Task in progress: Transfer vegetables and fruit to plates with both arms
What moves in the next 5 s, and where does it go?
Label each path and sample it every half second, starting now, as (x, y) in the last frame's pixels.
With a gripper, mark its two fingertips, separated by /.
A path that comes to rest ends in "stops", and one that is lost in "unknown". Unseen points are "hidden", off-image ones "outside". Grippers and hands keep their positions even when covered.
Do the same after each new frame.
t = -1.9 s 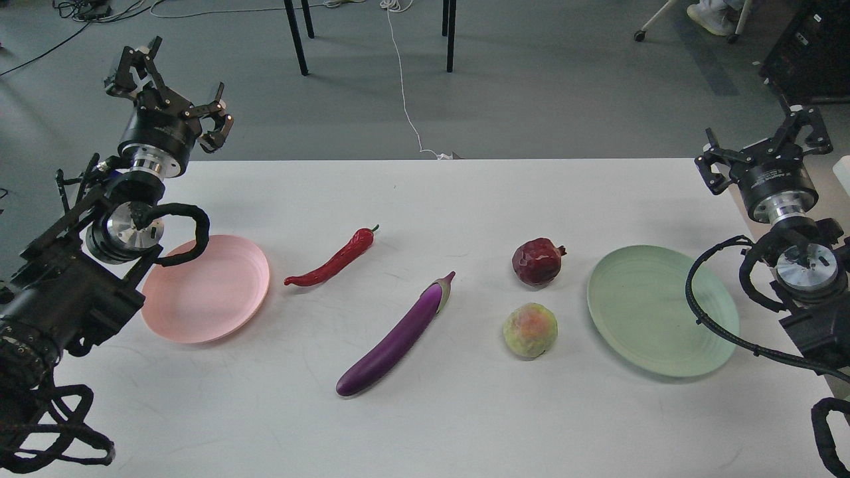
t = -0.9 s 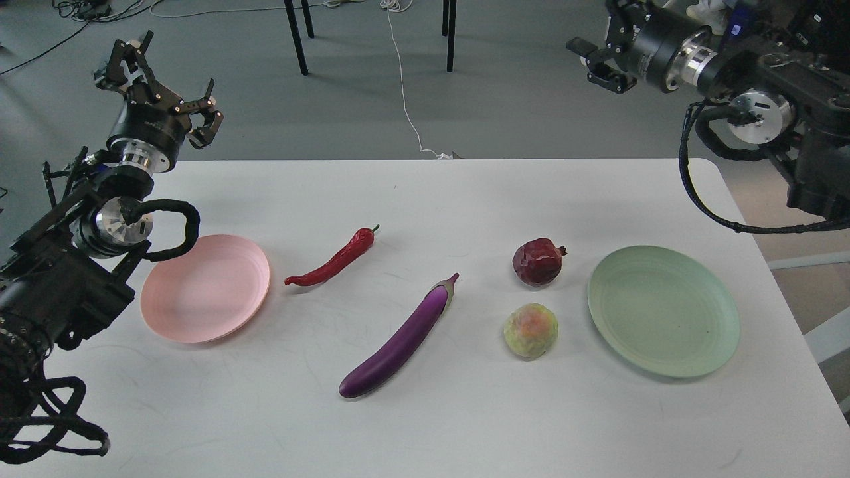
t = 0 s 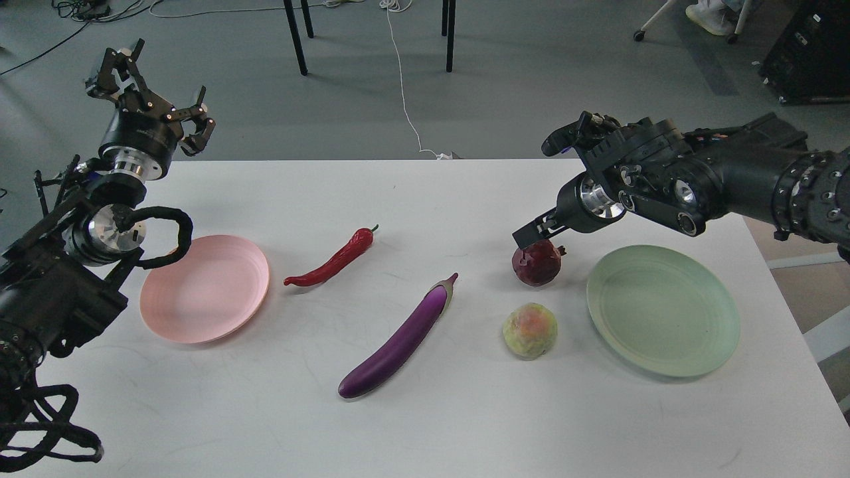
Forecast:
dark red pomegranate: (538, 262) (559, 245) (580, 229) (632, 228) (659, 261) (669, 272) stops
yellow-green peach: (530, 331) (530, 331) (530, 331) (530, 331) (530, 331) (530, 331) (530, 331) (530, 331) (561, 293) (618, 295) (637, 309)
robot's left gripper: (142, 43)/(201, 84) (132, 37)/(193, 79) (138, 43)/(198, 84) (134, 42)/(194, 83) (153, 46)/(212, 87) (139, 43)/(198, 84) (136, 43)/(196, 84) (126, 43)/(187, 84) (126, 43)/(187, 84) (103, 30)/(167, 72) (127, 18)/(188, 64)
robot's right gripper: (519, 243)/(561, 223) (507, 256)/(544, 239) (526, 259)/(549, 247) (637, 231)/(664, 217) (657, 270)/(695, 252) (615, 239)/(658, 220) (496, 287)/(536, 267) (507, 333)/(537, 311) (516, 292)/(542, 277) (608, 301)/(637, 288) (617, 306)/(660, 291)

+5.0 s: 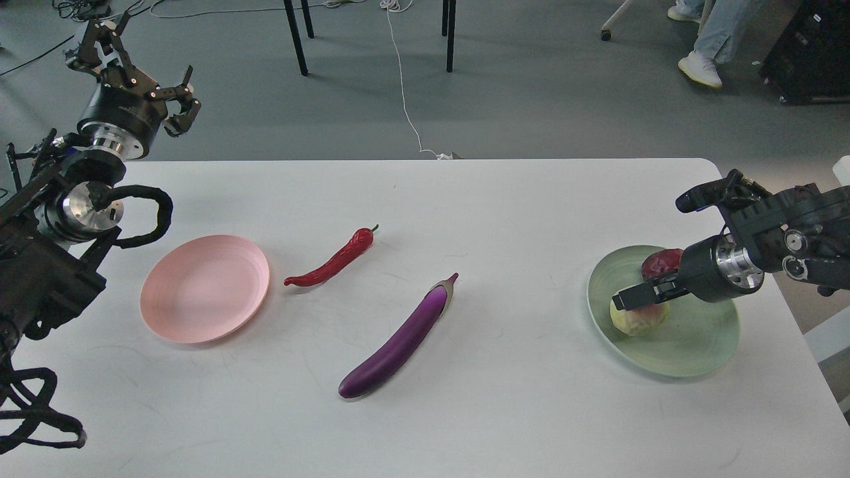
long purple eggplant: (400, 340) (400, 340) (400, 340) (400, 340) (400, 340) (400, 340) (387, 329) (337, 261) (226, 231) (172, 278) (203, 288)
robot's left gripper: (131, 18)/(190, 65) (176, 12)/(226, 67) (332, 128)/(312, 162) (381, 290)/(347, 261) (399, 338)/(370, 300) (430, 345)/(407, 314) (404, 337)/(401, 334) (370, 270)/(366, 267) (247, 229)/(243, 228) (188, 279)/(177, 275) (223, 281)/(190, 269)
robot's right gripper: (616, 304)/(660, 290) (566, 194)/(608, 200) (593, 70)/(603, 116) (719, 24)/(678, 81) (754, 92)/(700, 136) (753, 102)/(699, 145) (770, 103)/(715, 146) (786, 91)/(729, 135) stops

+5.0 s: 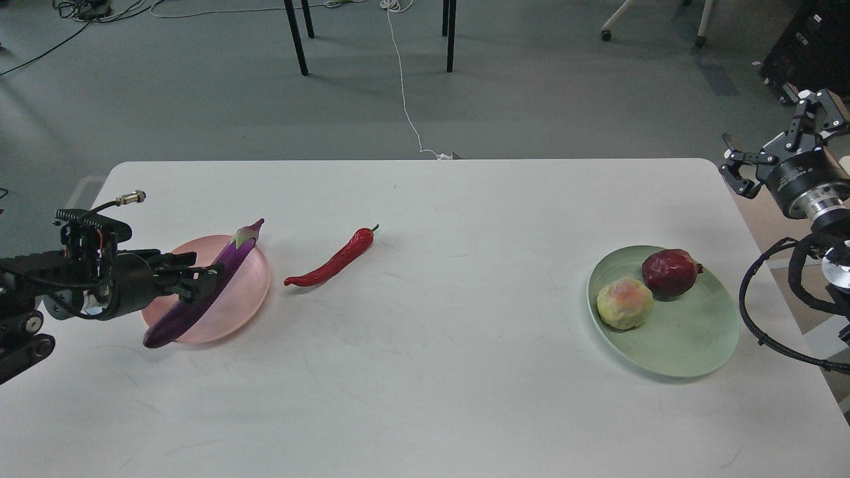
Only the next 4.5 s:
red chili pepper: (336, 262) (336, 262) (336, 262) (338, 263) (302, 230) (215, 246) (178, 274) (181, 280) stops
robot's left gripper: (223, 279)/(190, 267) (328, 231)/(303, 212) (362, 267)/(344, 250) (348, 271)/(341, 265) (330, 246)/(327, 244) (191, 248)/(186, 246) (206, 278)/(165, 263) (164, 94)/(157, 139) (113, 1)/(168, 59) (141, 39)/(202, 82)
robot's right gripper: (785, 87)/(728, 132) (788, 87)/(730, 132) (798, 87)/(739, 132) (783, 72)/(723, 118) (789, 45)/(724, 96) (769, 56)/(707, 105) (775, 55)/(713, 104) (810, 38)/(741, 86) outside/(771, 43) (806, 41)/(732, 77)

